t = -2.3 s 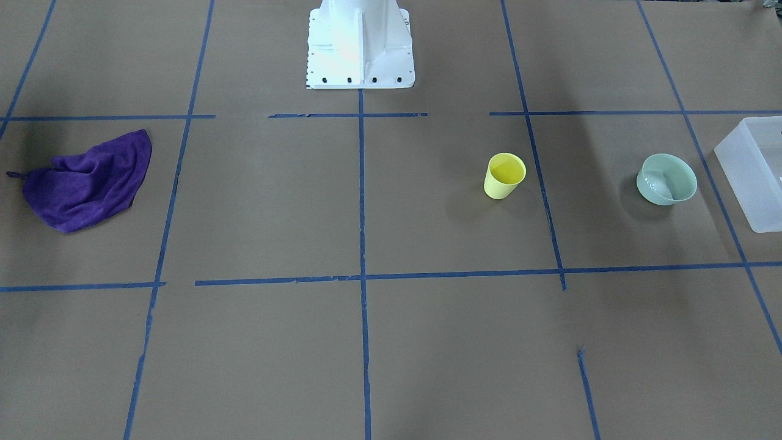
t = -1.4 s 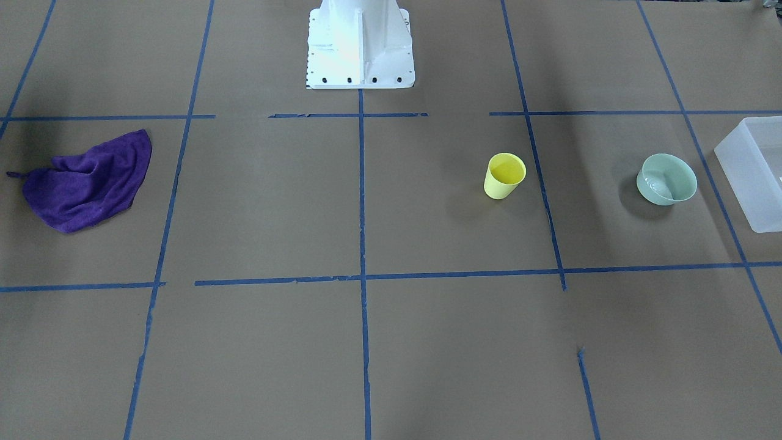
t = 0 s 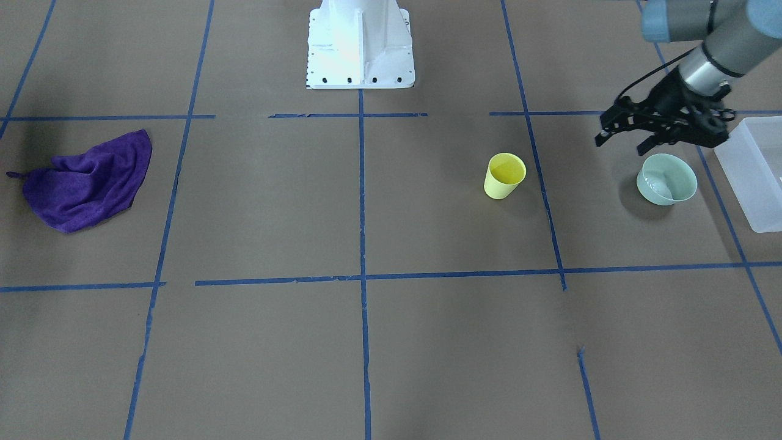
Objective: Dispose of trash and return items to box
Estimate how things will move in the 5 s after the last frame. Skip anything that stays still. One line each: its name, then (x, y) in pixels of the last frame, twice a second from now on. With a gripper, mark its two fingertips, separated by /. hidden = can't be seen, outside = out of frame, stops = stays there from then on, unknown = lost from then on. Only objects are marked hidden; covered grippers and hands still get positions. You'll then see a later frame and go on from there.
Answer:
yellow cup: (505, 176) (505, 176) (505, 176) (542, 172) (579, 167) (600, 165) hidden hidden (777, 160) stops
robot's left gripper: (642, 153)/(603, 144) (558, 162)/(521, 162) (539, 170)/(503, 172) (523, 175)/(504, 176) (532, 172)/(531, 172) (690, 164)/(688, 164) outside outside outside outside outside

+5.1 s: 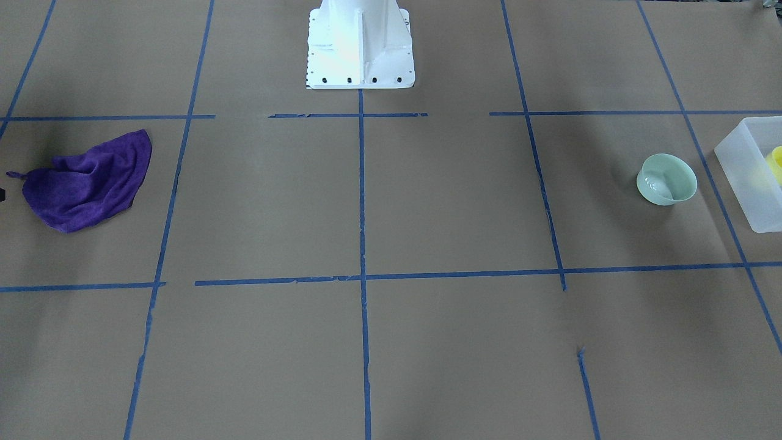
purple cloth: (88, 182) (88, 182) (88, 182) (88, 182) (64, 186) (22, 193) hidden hidden hidden hidden hidden
robot's left gripper: outside outside outside outside outside outside/(757, 175) (764, 191)/(723, 186) (768, 194)/(727, 191) (753, 196)/(712, 193) (723, 191)/(683, 187) (708, 182)/(672, 177)
robot's right gripper: (5, 197)/outside (66, 172)/(21, 179) (116, 178)/(76, 175) (105, 179)/(84, 177) (72, 176)/(71, 176) outside outside outside outside outside outside

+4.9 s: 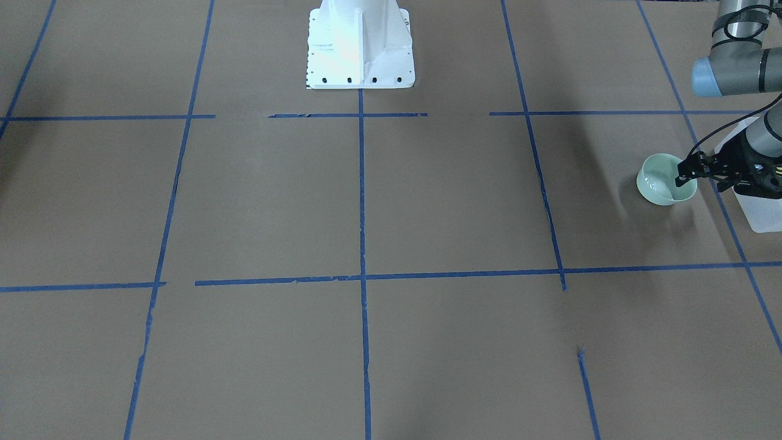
pale green bowl: (667, 180) (665, 176) (663, 172) (692, 163) (744, 148) (778, 137) hidden hidden hidden hidden hidden
robot's left gripper: (711, 184)/(673, 179) (697, 181)/(671, 177) (679, 179)/(677, 179) (695, 174)/(693, 174) outside outside outside outside outside outside outside
robot's right gripper: outside outside outside (27, 170)/outside (40, 170)/outside (40, 171)/outside (39, 175)/outside (38, 176)/outside (36, 175)/outside (25, 184)/outside outside

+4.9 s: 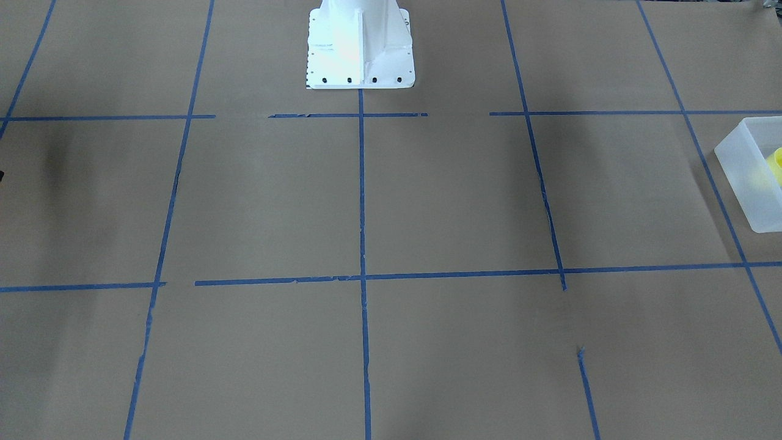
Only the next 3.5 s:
robot's left gripper: outside outside/(745, 155) (770, 138)/(723, 126) outside/(755, 130) outside/(760, 137) outside/(760, 131) outside/(763, 133) outside
robot's right gripper: (3, 180)/outside outside outside outside outside outside outside outside

